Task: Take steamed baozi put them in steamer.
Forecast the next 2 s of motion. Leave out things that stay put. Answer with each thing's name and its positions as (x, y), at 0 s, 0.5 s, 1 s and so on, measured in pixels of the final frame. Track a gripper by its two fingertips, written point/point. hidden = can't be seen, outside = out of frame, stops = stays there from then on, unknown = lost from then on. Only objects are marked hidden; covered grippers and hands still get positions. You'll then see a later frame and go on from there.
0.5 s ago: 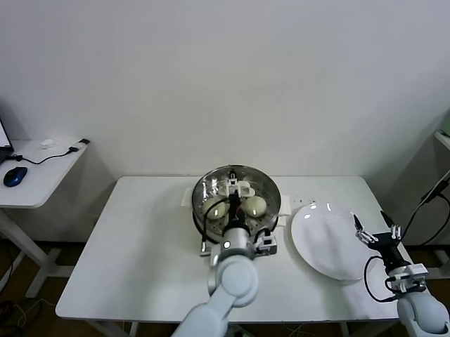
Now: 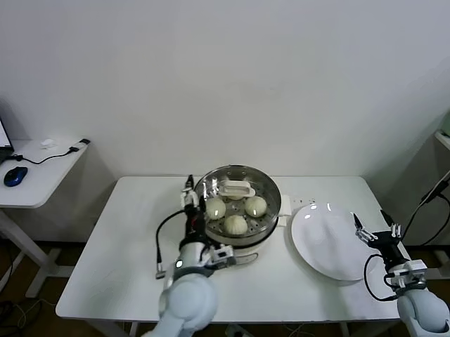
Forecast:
robot's left gripper: (191, 176)/(202, 197) (148, 193)/(175, 208) (116, 228)/(148, 234) (105, 241)/(139, 243) (105, 242)/(139, 243)
robot's right gripper: (383, 210)/(355, 213) (381, 209)/(353, 212) (382, 213)/(354, 216) (382, 220)/(354, 222) (380, 224)/(352, 226)

